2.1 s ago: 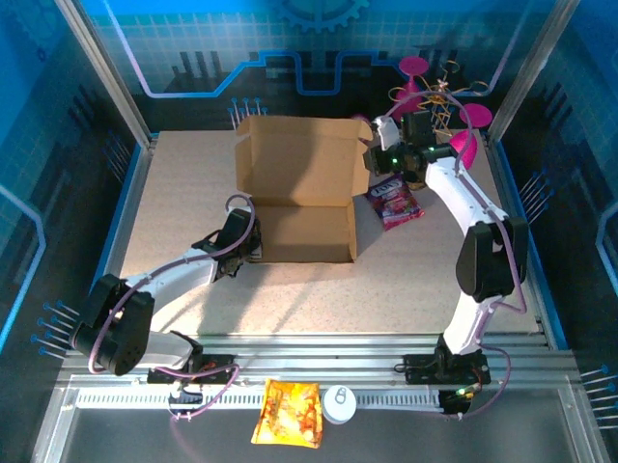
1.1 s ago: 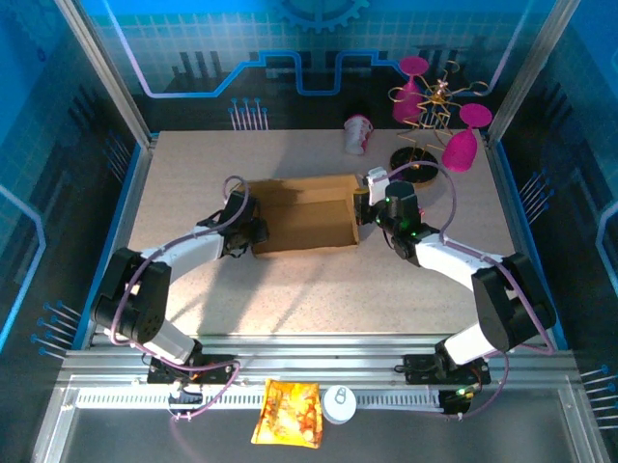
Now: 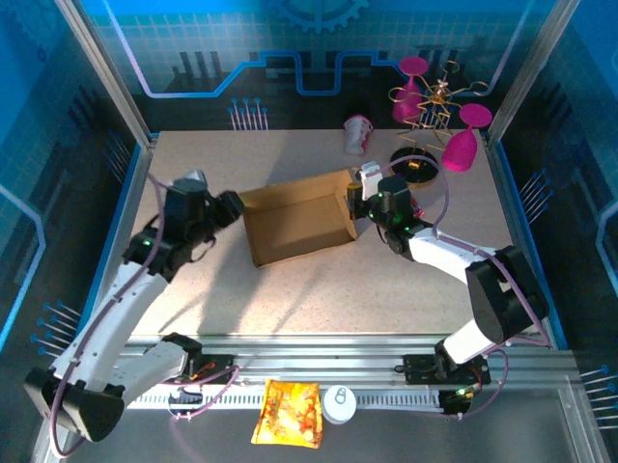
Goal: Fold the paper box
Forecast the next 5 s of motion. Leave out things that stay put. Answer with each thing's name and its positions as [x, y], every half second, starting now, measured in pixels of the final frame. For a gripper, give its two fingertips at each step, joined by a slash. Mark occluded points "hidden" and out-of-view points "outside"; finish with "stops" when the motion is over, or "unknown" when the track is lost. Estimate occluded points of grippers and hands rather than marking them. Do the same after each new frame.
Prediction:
brown cardboard box: [298, 216] [297, 215] [296, 214] [297, 213] [300, 214] [301, 214] [304, 215] [311, 218] stops
robot's left gripper: [223, 210]/[236, 201] [214, 191]/[226, 175] [225, 194]/[235, 175] [232, 197]/[238, 175] [242, 198]/[245, 177] [229, 215]/[234, 191] [244, 211]/[248, 187] [249, 219]/[250, 196] [219, 212]/[234, 198] [231, 225]/[254, 225] [246, 212]/[256, 212]

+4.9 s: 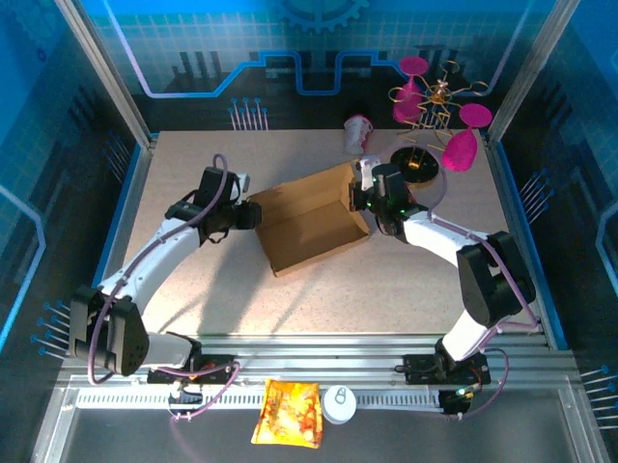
brown cardboard box: [309, 216] [310, 212] [309, 207] [305, 222] [304, 231] [303, 231] [302, 228] [300, 226] [301, 222] [302, 221] [306, 225]
robot's left gripper: [244, 214]/[257, 215] [252, 206]/[253, 206] [253, 197]/[253, 197] [249, 218]/[249, 217] [249, 230]/[250, 230] [251, 228]/[252, 228] [252, 228]/[252, 228] [251, 228]/[252, 228] [239, 242]/[256, 236] [230, 241]/[242, 229] [246, 240]/[257, 226]
robot's right gripper: [352, 186]/[352, 186] [351, 185]/[351, 184] [352, 184]/[352, 184] [350, 202]/[350, 202] [350, 210]/[364, 209] [358, 216]/[373, 220] [323, 212]/[329, 225] [318, 199]/[320, 207] [324, 215]/[324, 215] [328, 231]/[328, 231] [331, 242]/[333, 244]

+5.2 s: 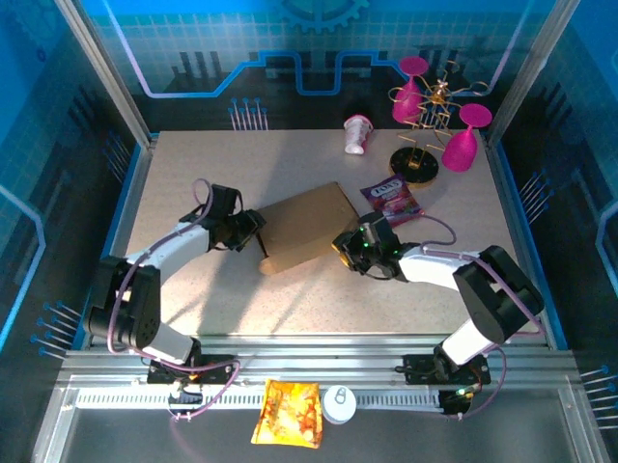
brown cardboard box: [309, 227] [313, 226] [314, 225] [311, 225] [307, 225] [304, 225] [304, 223] [312, 211] [315, 192] [314, 196] [313, 200]
robot's left gripper: [250, 238]/[261, 226] [256, 233]/[265, 226] [260, 230]/[265, 226] [259, 231]/[262, 228] [254, 236]/[255, 235] [252, 238]/[252, 238] [251, 237]/[251, 237] [235, 215]/[247, 199] [243, 216]/[252, 192] [254, 222]/[255, 192] [265, 218]/[263, 188]
robot's right gripper: [335, 245]/[341, 255] [358, 219]/[371, 231] [358, 186]/[374, 194] [347, 199]/[365, 205] [344, 195]/[361, 199] [331, 205]/[346, 211] [324, 212]/[333, 219] [339, 202]/[344, 212] [346, 183]/[349, 198] [346, 186]/[349, 203] [343, 189]/[346, 206]

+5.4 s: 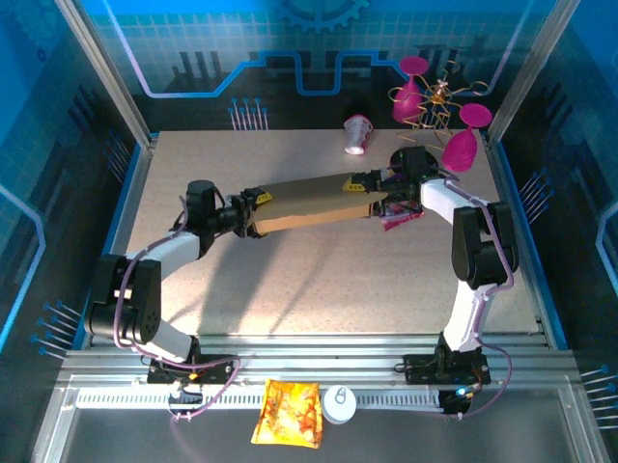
brown cardboard box: [313, 203] [310, 211] [304, 227] [296, 226] [291, 220] [287, 214] [286, 212] [284, 211] [282, 209] stops
robot's left gripper: [273, 221]/[272, 199] [270, 226]/[269, 208] [266, 247]/[264, 229] [260, 252]/[255, 235] [256, 244]/[251, 227] [254, 240]/[249, 224] [254, 240]/[248, 222] [253, 240]/[244, 215] [252, 233]/[241, 207] [248, 227]/[241, 211] [250, 231]/[243, 215]
robot's right gripper: [343, 191]/[346, 207] [343, 190]/[349, 214] [373, 171]/[384, 190] [374, 203]/[382, 197] [351, 201]/[363, 178] [339, 195]/[343, 183] [339, 186]/[339, 186] [336, 183]/[336, 183] [334, 180]/[334, 180] [333, 182]/[333, 182] [336, 188]/[336, 188]

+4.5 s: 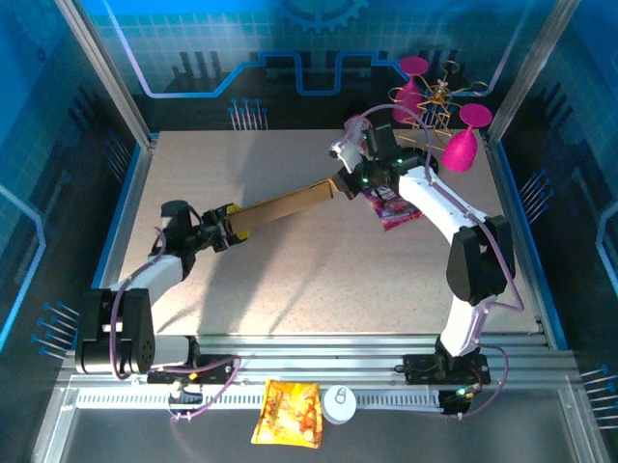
brown cardboard box: [281, 207] [282, 206] [283, 206] [282, 204] [282, 202] [282, 202] [283, 205] [285, 209] [286, 213] [303, 215] [323, 223]
robot's left gripper: [248, 227]/[241, 211] [250, 231]/[243, 215] [251, 228]/[244, 212] [250, 225]/[243, 209] [249, 224]/[242, 208] [250, 223]/[243, 208] [252, 228]/[246, 212] [254, 233]/[248, 216] [254, 233]/[247, 216] [245, 244]/[239, 211] [252, 210]/[267, 202]
robot's right gripper: [333, 182]/[333, 182] [336, 188]/[336, 188] [333, 185]/[334, 185] [331, 184]/[332, 184] [329, 188]/[332, 187] [333, 190]/[347, 186] [348, 175]/[358, 199] [335, 179]/[337, 206] [327, 189]/[329, 206] [347, 194]/[349, 210] [371, 201]/[372, 217]

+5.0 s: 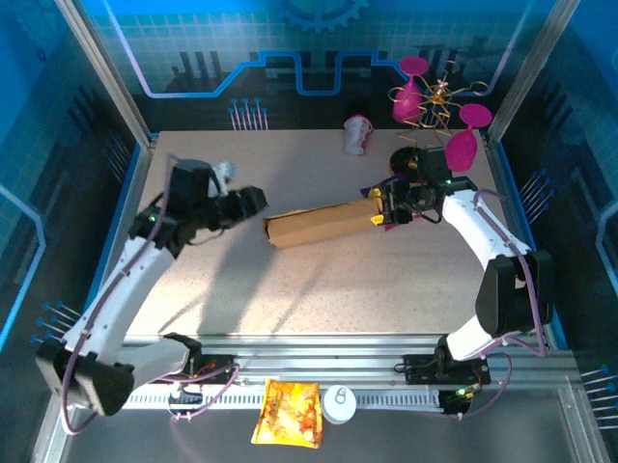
brown cardboard box: [323, 223] [329, 225] [331, 224] [330, 220] [330, 216] stops
robot's left gripper: [250, 209]/[265, 201] [261, 209]/[284, 234] [278, 208]/[291, 222] [275, 209]/[285, 215] [277, 210]/[282, 212] [272, 214]/[281, 218] [274, 217]/[279, 219] stops
robot's right gripper: [370, 201]/[372, 217] [377, 199]/[381, 214] [375, 199]/[378, 214] [375, 196]/[377, 212] [376, 194]/[378, 209] [376, 194]/[378, 209] [376, 193]/[378, 208] [375, 192]/[377, 208] stops

